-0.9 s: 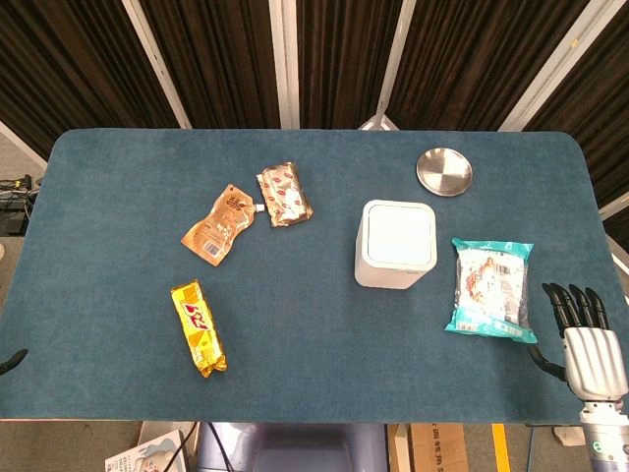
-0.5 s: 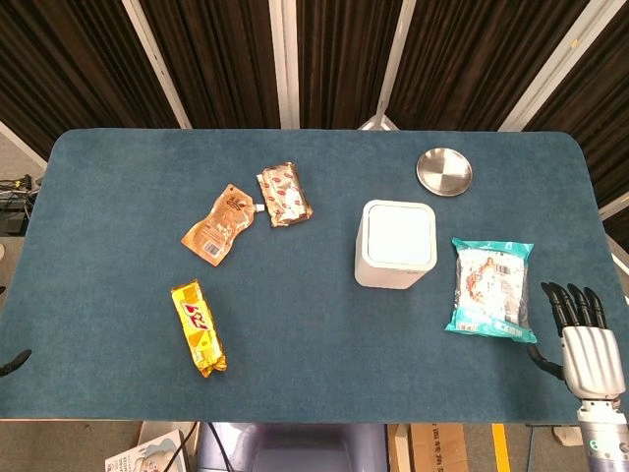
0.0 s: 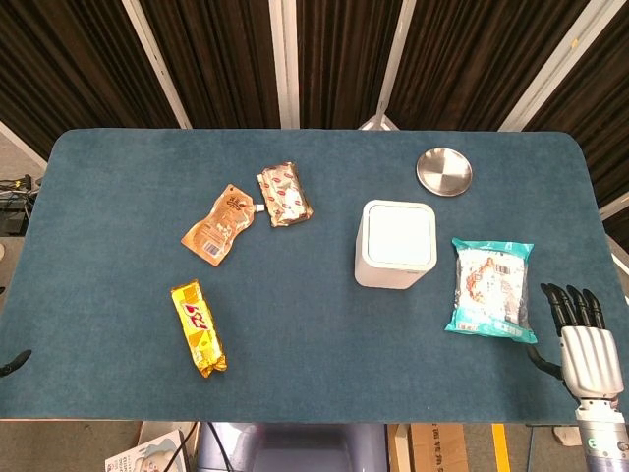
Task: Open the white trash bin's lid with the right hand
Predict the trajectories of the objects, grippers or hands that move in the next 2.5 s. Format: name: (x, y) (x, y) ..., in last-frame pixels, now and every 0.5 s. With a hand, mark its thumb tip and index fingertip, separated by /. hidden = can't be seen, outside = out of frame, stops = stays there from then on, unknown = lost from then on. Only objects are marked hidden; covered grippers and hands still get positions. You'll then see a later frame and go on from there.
white trash bin lid: (399, 234) (399, 234) (399, 234) (399, 234) (399, 235) (402, 216)
right robot hand: (529, 346)/(543, 285) (505, 328)/(512, 265) (475, 287)/(461, 241) (436, 284)/(417, 247) (419, 283)/(398, 250) (446, 286)/(437, 235)

